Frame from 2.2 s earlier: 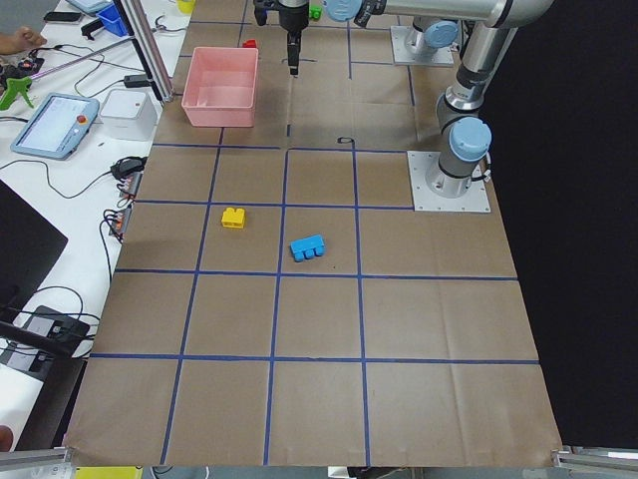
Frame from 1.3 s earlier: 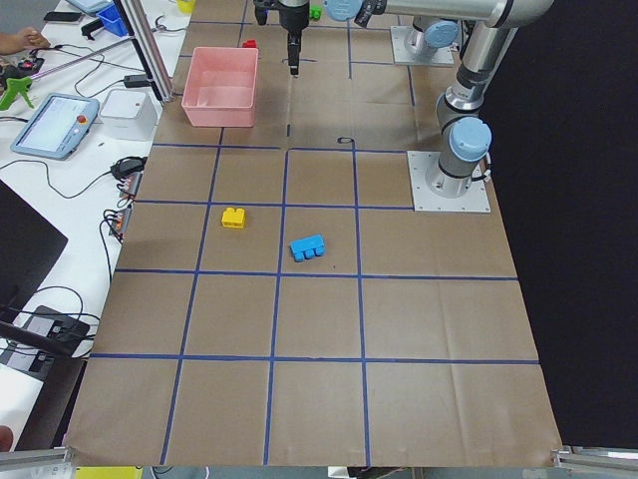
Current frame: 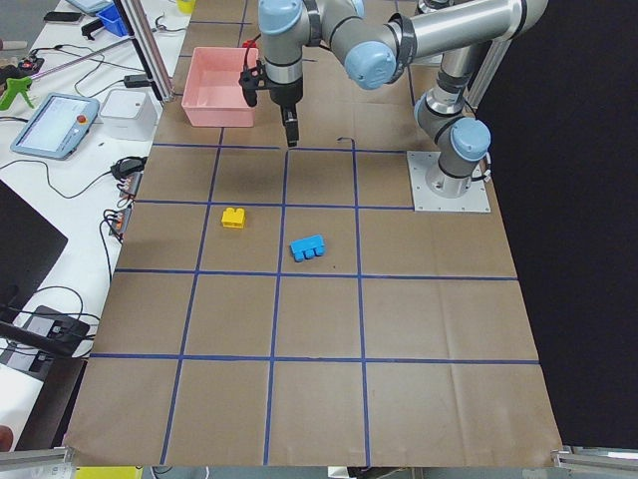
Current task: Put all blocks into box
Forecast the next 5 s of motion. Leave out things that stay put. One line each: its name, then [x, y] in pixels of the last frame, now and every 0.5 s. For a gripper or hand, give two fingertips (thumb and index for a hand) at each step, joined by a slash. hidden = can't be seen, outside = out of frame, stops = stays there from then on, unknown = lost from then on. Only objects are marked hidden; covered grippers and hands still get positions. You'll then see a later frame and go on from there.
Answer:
robot's left gripper: [294, 154]/[289, 128] [314, 209]/[308, 179] [329, 224]/[319, 195] [319, 251]/[309, 224] [313, 264]/[303, 239] [311, 264]/[301, 239] [305, 257]/[296, 233] [307, 259]/[297, 234] [309, 261]/[299, 237] [308, 259]/[302, 242] [310, 259]/[303, 243]
robot's right gripper: outside outside outside [314, 6]/outside [313, 9]/outside [311, 15]/[313, 4] [312, 19]/[314, 8] [314, 18]/[315, 11] [308, 1]/outside outside [244, 8]/[245, 4]

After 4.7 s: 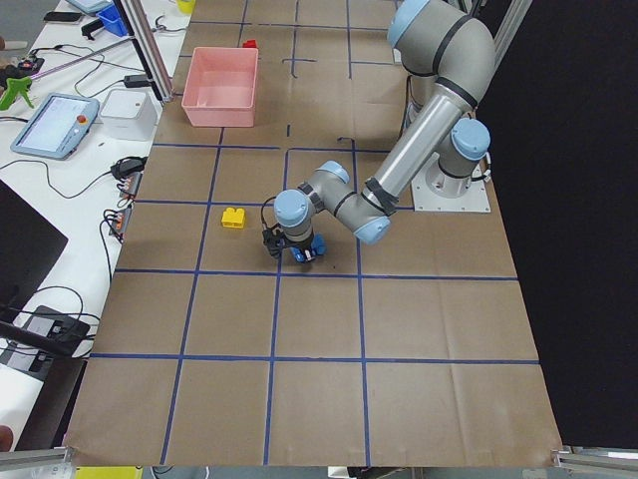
blue block: [307, 247] [301, 234] [294, 221] [272, 175] [247, 120] [235, 88] [228, 79] [225, 84] [226, 91] [229, 98] [230, 104]
green block: hidden hidden [215, 50] hidden hidden [221, 87] hidden hidden hidden hidden [221, 87]
robot's left gripper: [309, 259]/[302, 242] [309, 257]/[302, 241] [294, 233]/[289, 215] [265, 183]/[263, 166] [241, 131]/[245, 115] [227, 89]/[232, 75] [219, 82]/[222, 69] [221, 94]/[224, 81] [220, 85]/[222, 66] [210, 86]/[211, 64] [208, 128]/[213, 103]
robot's right gripper: outside [230, 27]/[231, 24] [216, 53]/[217, 51] [216, 48]/[217, 44] [235, 14]/[235, 7] [250, 12]/[249, 2] [247, 30]/[247, 18] [253, 46]/[253, 34] [257, 53]/[257, 41] [254, 50]/[254, 46] [245, 25]/[245, 21]

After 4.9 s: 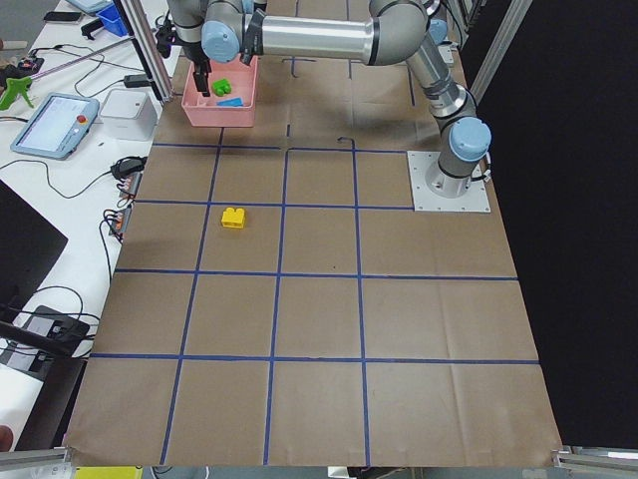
yellow block: [233, 218] [233, 218] [233, 218] [233, 218] [233, 218] [233, 218] [229, 198] [223, 166] [217, 134] [217, 103] [221, 74]
red block: hidden hidden [219, 48] [222, 96] stops
black phone: [63, 16] [63, 16] [63, 16] [63, 16] [63, 16] [63, 16] [62, 16] [61, 16] [60, 16] [45, 16] [19, 17]
human hand: outside outside outside outside outside outside outside outside [48, 22]/[53, 10] [39, 23]/[40, 11] [23, 26]/[19, 14]
robot's left gripper: [207, 115]/[210, 92] [213, 165]/[221, 139] [214, 209]/[224, 183] [224, 225]/[233, 201] [230, 229]/[239, 206] [231, 229]/[239, 207] [229, 226]/[235, 211] [214, 204]/[221, 188] [210, 158]/[216, 142] [216, 102]/[220, 88] [221, 83]/[222, 70]
robot's right gripper: [247, 35]/[247, 30] [237, 19]/[238, 16] [223, 49]/[225, 49] [223, 56]/[227, 55] [237, 42]/[241, 40] [284, 8]/outside outside outside stops

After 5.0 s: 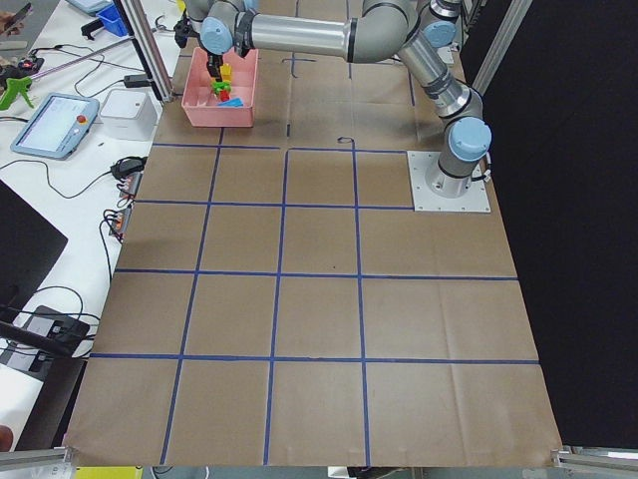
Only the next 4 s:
black phone: [17, 17] [12, 13] [7, 9] [4, 6] hidden hidden hidden hidden hidden
human hand: [22, 26]/[17, 14] [17, 24]/[12, 12] [12, 22]/[7, 10] [8, 20]/[3, 9] outside outside outside outside outside
robot's left gripper: [220, 84]/[222, 71] [224, 100]/[226, 88] [223, 94]/[225, 75] [227, 75]/[230, 55] [260, 75]/[265, 53] [294, 78]/[298, 56] [296, 81]/[301, 61] [293, 78]/[298, 59] [292, 77]/[297, 57]

